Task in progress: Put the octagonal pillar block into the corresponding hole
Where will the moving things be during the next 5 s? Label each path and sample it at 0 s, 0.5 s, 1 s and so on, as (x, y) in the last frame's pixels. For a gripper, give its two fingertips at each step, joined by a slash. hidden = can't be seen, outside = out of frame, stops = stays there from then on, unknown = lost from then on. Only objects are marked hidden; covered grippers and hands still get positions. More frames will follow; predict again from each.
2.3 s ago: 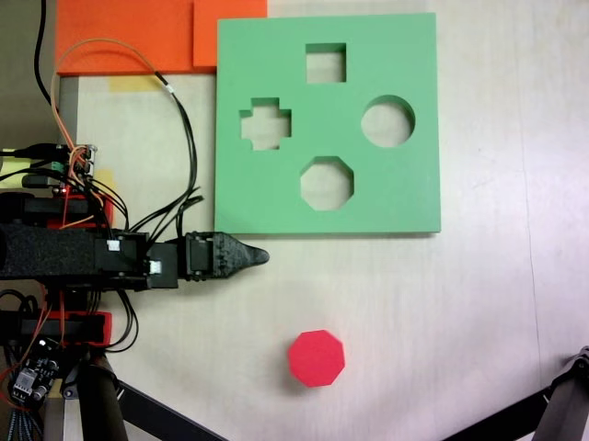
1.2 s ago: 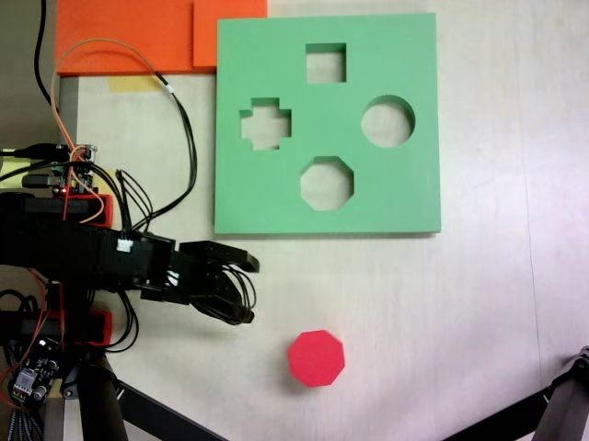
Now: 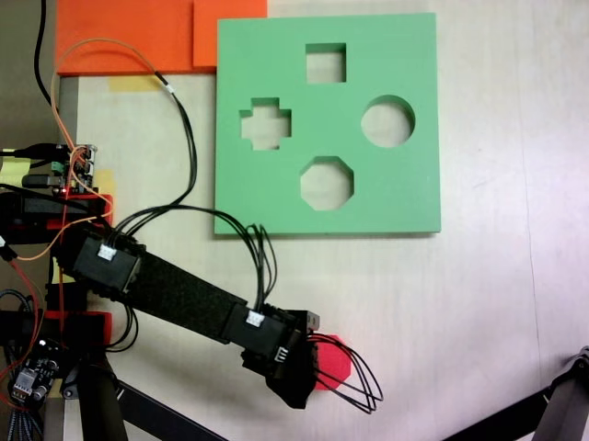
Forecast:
red octagonal block: (322, 362) (322, 362) (322, 362) (320, 361) (312, 361) (294, 360) (294, 340) (303, 254) (315, 182) (320, 183) (322, 182)
gripper: (305, 405)/(307, 344) (339, 390)/(325, 331) (341, 381)/(309, 330) (344, 389)/(311, 339) (329, 391)/(303, 342) (294, 389)/(288, 336) (294, 380)/(288, 327) (314, 278)/(314, 225) (307, 214)/(314, 162) (319, 210)/(327, 162) (321, 207)/(332, 160)

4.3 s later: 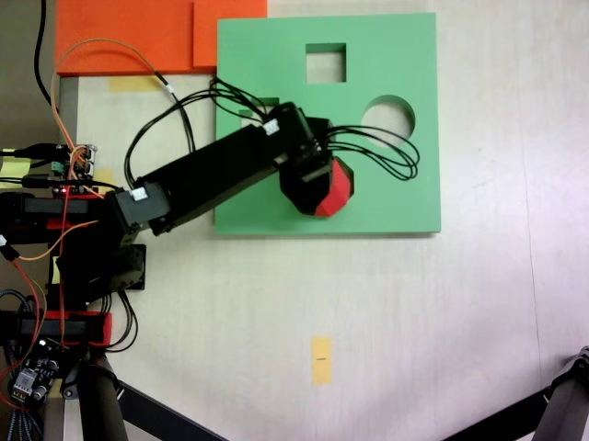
gripper: (314, 214)/(321, 164) (321, 208)/(330, 161) (323, 203)/(332, 156) (319, 200)/(329, 153) (325, 203)/(330, 155) (326, 204)/(326, 156) (325, 201)/(324, 153) (324, 203)/(323, 155) (324, 201)/(321, 155) (324, 210)/(318, 156) (324, 217)/(319, 161)

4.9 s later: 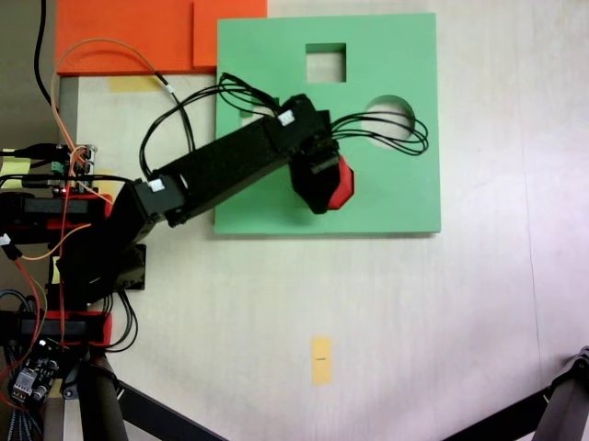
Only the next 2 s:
gripper: (324, 215)/(319, 160) (328, 204)/(313, 148) (324, 239)/(296, 227) (283, 274)/(252, 269) (268, 272)/(247, 271)

